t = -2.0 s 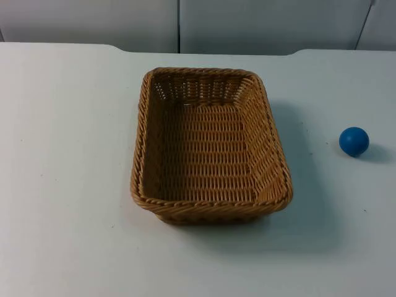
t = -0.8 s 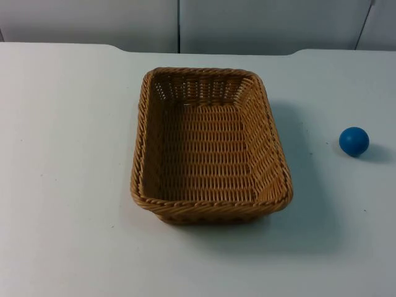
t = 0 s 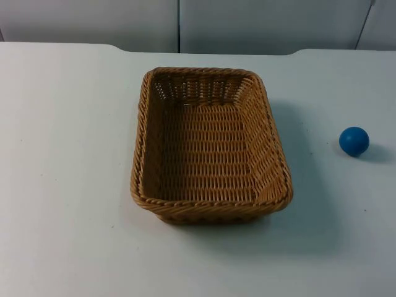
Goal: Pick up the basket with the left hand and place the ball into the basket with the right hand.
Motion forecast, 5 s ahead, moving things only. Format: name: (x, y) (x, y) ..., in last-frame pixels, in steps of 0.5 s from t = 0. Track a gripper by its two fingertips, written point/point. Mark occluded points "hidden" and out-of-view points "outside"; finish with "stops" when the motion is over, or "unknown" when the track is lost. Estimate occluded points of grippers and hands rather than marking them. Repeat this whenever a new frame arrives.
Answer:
brown wicker basket: (209, 147) (209, 147) (209, 147) (209, 147) (209, 147) (207, 147) (207, 147) (208, 124) (194, 79) (192, 61) (192, 53)
left gripper: outside (74, 85)/(147, 72) (126, 113)/(187, 106) (122, 132)/(182, 125) (119, 151)/(178, 143) (133, 148)/(160, 148) (138, 146)/(156, 148) (137, 109)/(158, 115) (111, 58)/(139, 68) (104, 41)/(136, 51) (105, 36)/(137, 45)

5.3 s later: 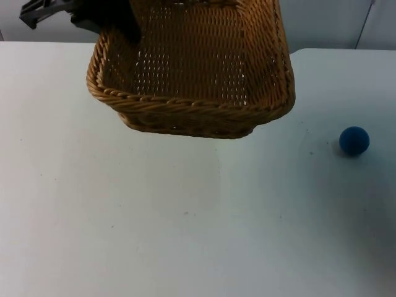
blue ball: (354, 142) (354, 142) (354, 142) (354, 142) (354, 142) (354, 142) (356, 141) (358, 141) (370, 112) (369, 38) hidden
right gripper: outside (373, 72)/(395, 70) (346, 102)/(391, 99) (321, 131)/(386, 127) (315, 139)/(379, 136) (318, 144)/(381, 141) (332, 143)/(377, 142) (341, 142)/(372, 142) (352, 114)/(384, 113) (348, 41)/(386, 37) outside

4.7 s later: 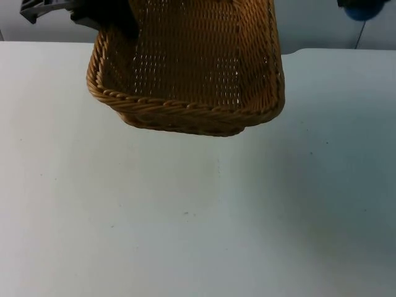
brown wicker basket: (187, 45) (189, 49) (190, 51) (191, 50) (190, 51) stops
blue ball: (363, 2) hidden (233, 7) (220, 13) (213, 23) (215, 37) (215, 77) (206, 108) (201, 108) (196, 108) (196, 108)
left gripper: (103, 30)/(135, 38) (106, 35)/(138, 43) stops
right gripper: (341, 6)/(382, 0) outside (213, 14)/(253, 6) (201, 21)/(240, 14) (194, 31)/(233, 23) (187, 35)/(241, 22) (175, 37)/(253, 17) (171, 37)/(255, 17) outside outside outside

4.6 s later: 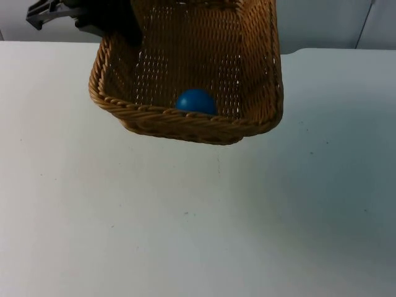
brown wicker basket: (189, 53) (189, 53) (189, 53) (188, 54) (189, 61) (184, 99) (186, 133) (187, 140) stops
blue ball: (196, 108) (196, 108) (196, 108) (195, 109) (195, 114) (189, 152) (194, 183) stops
left gripper: (108, 37)/(139, 45) (108, 37)/(139, 45) (108, 37)/(139, 45) (107, 37)/(138, 46) (109, 42)/(139, 50) (111, 86)/(137, 92) (116, 129)/(139, 132) (118, 138)/(140, 138) (107, 139)/(142, 135) (100, 139)/(147, 132) (99, 137)/(153, 127)

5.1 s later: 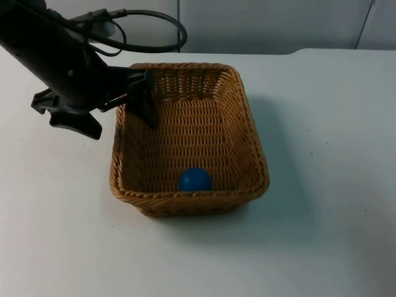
left gripper: (98, 137)/(155, 126) (72, 84)/(133, 80) (46, 32)/(111, 33) (30, 0)/(98, 6) outside outside outside outside outside outside outside

